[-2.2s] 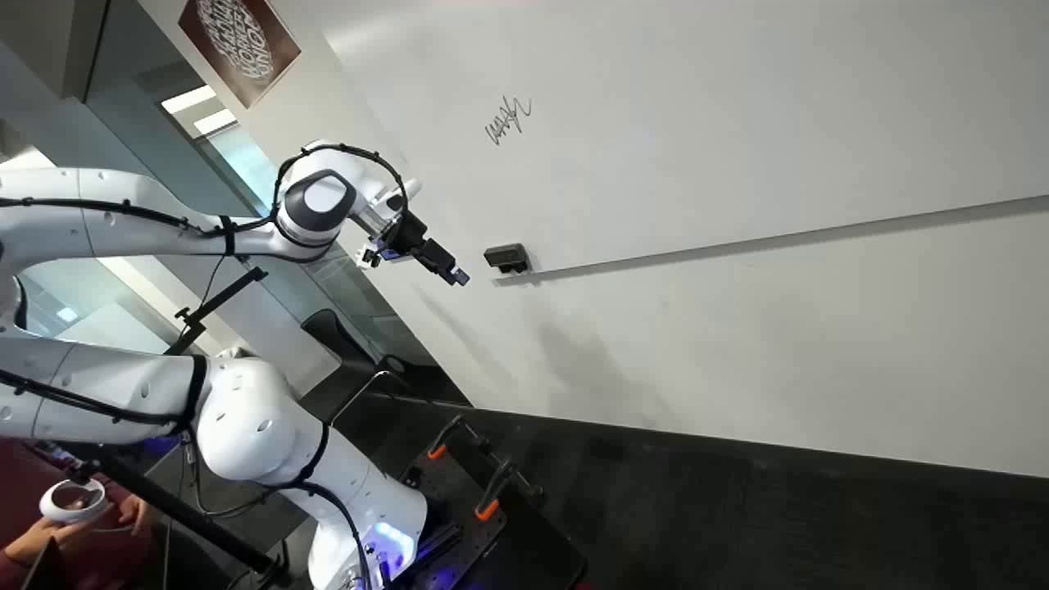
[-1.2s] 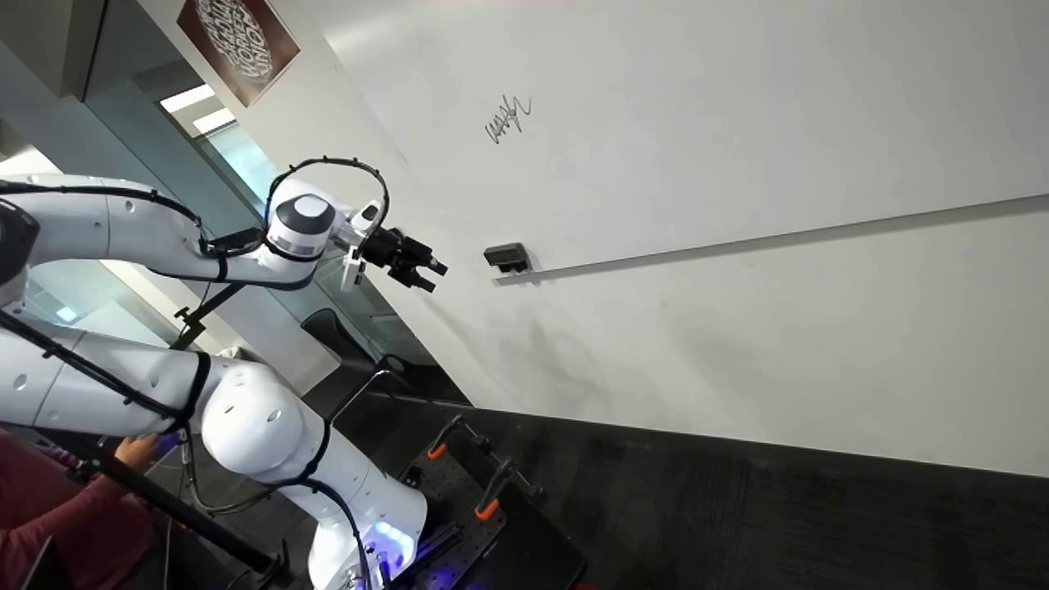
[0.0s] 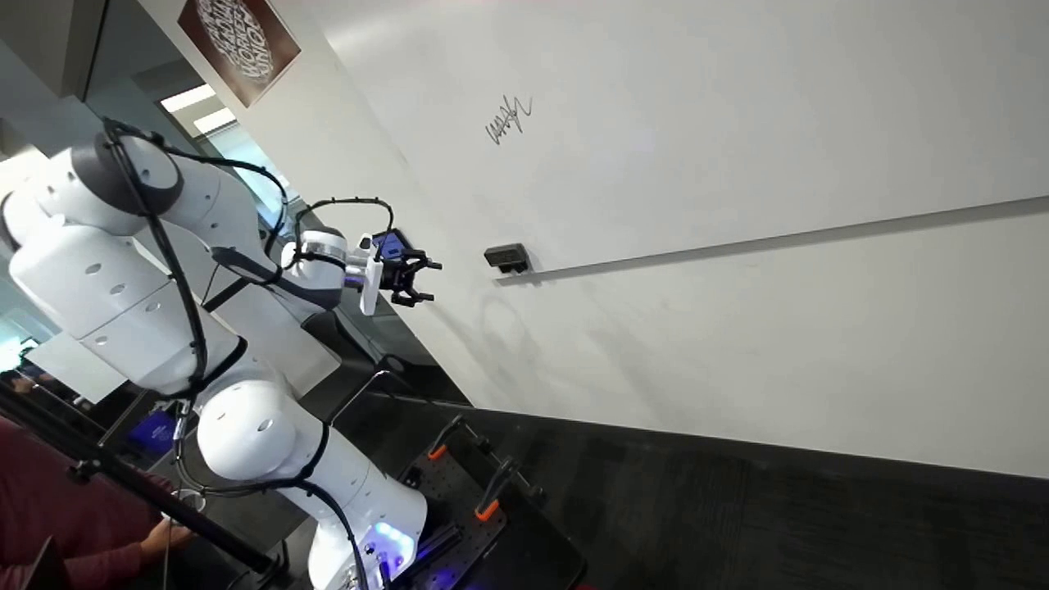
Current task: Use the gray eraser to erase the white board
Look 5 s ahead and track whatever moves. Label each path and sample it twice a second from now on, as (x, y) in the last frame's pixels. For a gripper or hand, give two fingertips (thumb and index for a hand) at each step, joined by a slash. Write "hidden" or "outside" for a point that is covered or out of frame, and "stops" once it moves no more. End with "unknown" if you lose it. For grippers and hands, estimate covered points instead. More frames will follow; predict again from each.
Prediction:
human hand on the left: (174, 520)/(192, 526) (106, 501)/(135, 505) (76, 531)/(101, 523) (67, 546)/(92, 533) (65, 532)/(97, 525) (55, 517)/(94, 508) (49, 516)/(89, 504) (49, 522)/(87, 513) (49, 529)/(84, 521) (63, 529)/(98, 524) (82, 529)/(117, 526)
gripper: (441, 267)/(433, 296) (474, 292)/(466, 321) (477, 293)/(469, 322) (469, 281)/(470, 309) (489, 275)/(495, 302) (486, 271)/(496, 297) (475, 260)/(492, 284) (470, 255)/(490, 278) (475, 254)/(494, 278) (476, 252)/(494, 275) (481, 245)/(499, 269)

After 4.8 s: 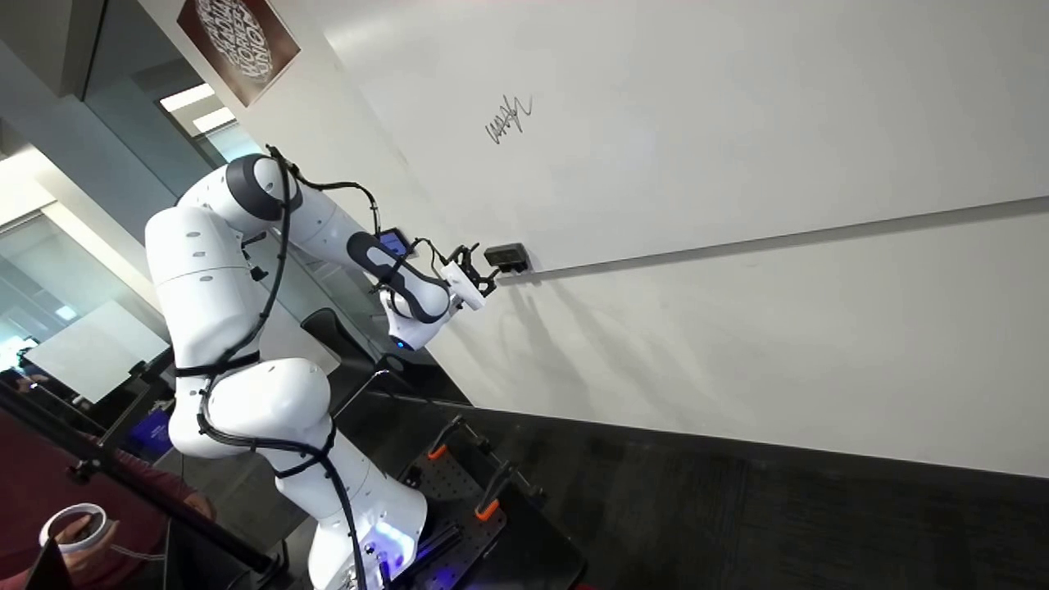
gray eraser: (506, 256) (506, 256) (506, 256) (506, 256) (506, 256) (506, 255) (503, 250) (499, 244) (488, 235) (476, 219) (468, 194)
human hand on the left: (77, 526)/(113, 524) (87, 533)/(122, 530) (89, 540)/(123, 540) (91, 547)/(126, 546) (85, 547)/(120, 546) (84, 547)/(119, 546) (46, 540)/(80, 542) (9, 530)/(43, 536) (16, 503)/(45, 502) (33, 500)/(66, 490) outside
gripper: (479, 247)/(497, 270) (482, 244)/(499, 269) (486, 243)/(504, 268) (491, 246)/(507, 271) (493, 246)/(509, 270) (498, 245)/(512, 265) (501, 248)/(511, 262) (493, 238)/(503, 252) (479, 226)/(491, 240) (475, 228)/(486, 243) (467, 194)/(472, 213)

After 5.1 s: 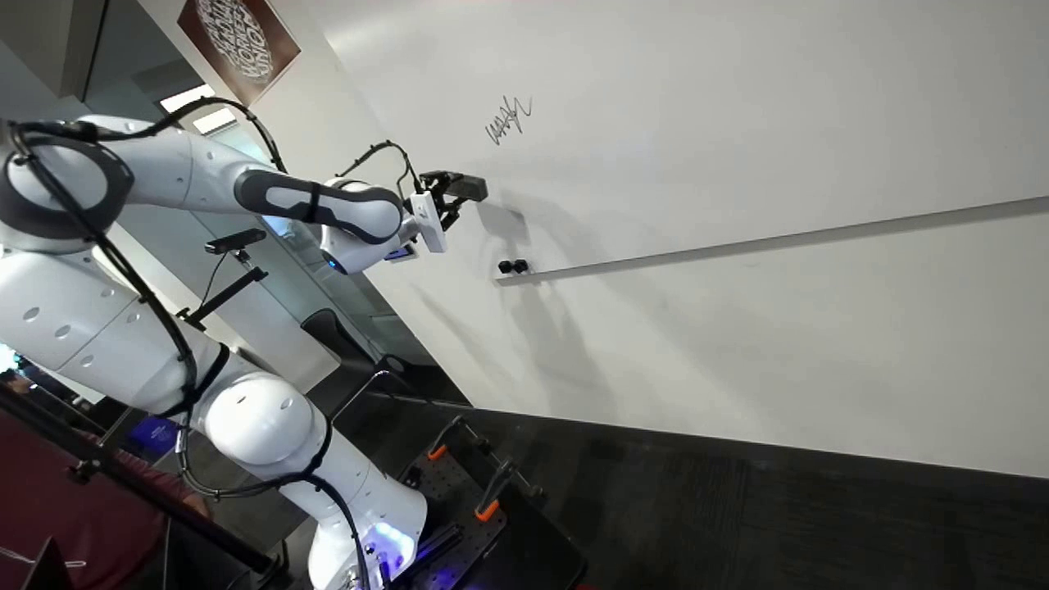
gray eraser: (465, 187) (458, 165) (467, 134) (466, 106) (479, 112) (484, 123) (490, 129) (506, 127) (522, 113) (525, 113) (507, 137)
human hand on the left: outside (48, 507)/(82, 506) (103, 510)/(138, 506) (124, 526)/(155, 527) (137, 545)/(166, 552) (143, 560)/(170, 565) (141, 570)/(170, 574) (141, 578)/(170, 582) (157, 577)/(182, 583) (154, 561)/(181, 567) (111, 547)/(137, 559)
gripper: (460, 177)/(465, 197) (452, 157)/(458, 178) (462, 122)/(466, 145) (458, 91)/(460, 114) (473, 97)/(471, 119) (478, 110)/(474, 131) (484, 119)/(479, 140) (503, 113)/(499, 135) (517, 99)/(513, 121) (521, 97)/(517, 119) (500, 125)/(494, 145)

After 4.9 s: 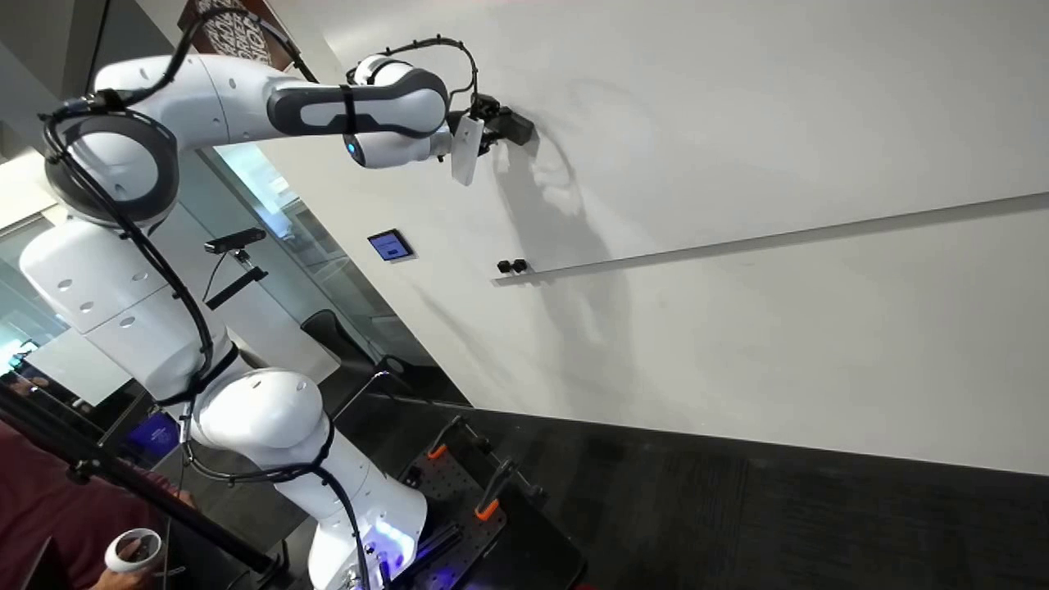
gray eraser: (513, 126) (488, 166) (478, 168) (469, 168) (462, 171) (469, 198) (476, 225) (484, 243) (493, 252) (501, 254) (506, 254)
human hand on the left: (134, 549)/(157, 567) (45, 540)/(81, 536) (48, 527)/(85, 524) (56, 513)/(95, 514) (64, 503)/(103, 506) (62, 513)/(98, 517) (61, 522)/(93, 528) (68, 529)/(97, 538) (84, 532)/(111, 545) (97, 534)/(122, 550) (102, 535)/(127, 552)
gripper: (508, 114)/(502, 136) (484, 156)/(478, 175) (474, 144)/(475, 164) (458, 153)/(463, 173) (453, 165)/(458, 185) (450, 215)/(455, 232) (476, 232)/(482, 248) (479, 239)/(487, 255) (486, 249)/(495, 264) (498, 246)/(506, 262) (503, 247)/(512, 262)

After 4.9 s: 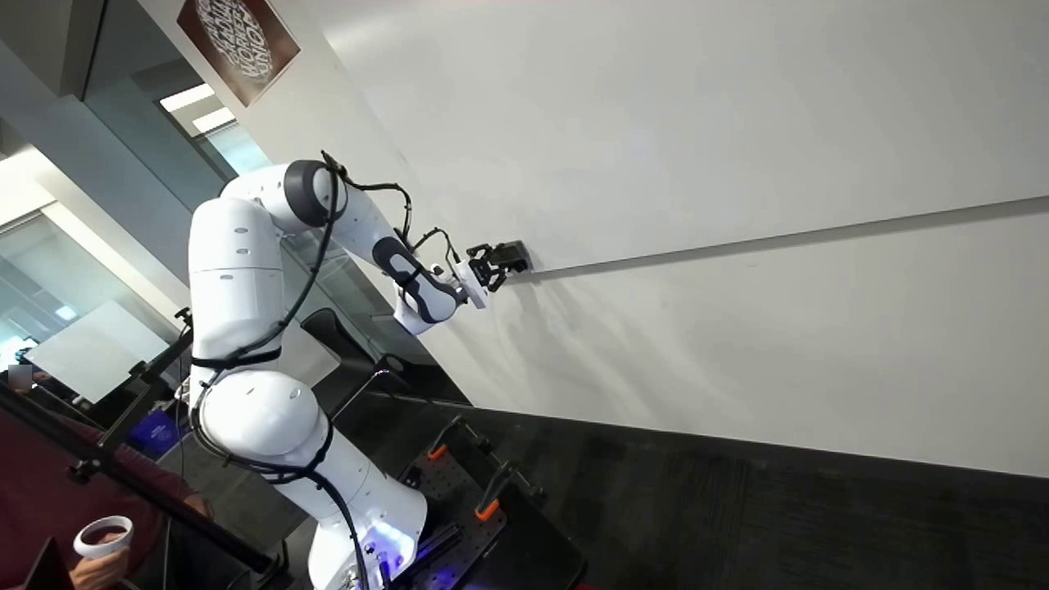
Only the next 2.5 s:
human hand on the left: (103, 536)/(128, 552) (95, 532)/(121, 547) (78, 535)/(104, 549) (50, 531)/(76, 545) (8, 526)/(33, 538) outside
gripper: (503, 246)/(511, 261) (502, 243)/(512, 263) (497, 237)/(511, 263) (497, 243)/(510, 269) (488, 247)/(502, 274) (456, 247)/(470, 276)

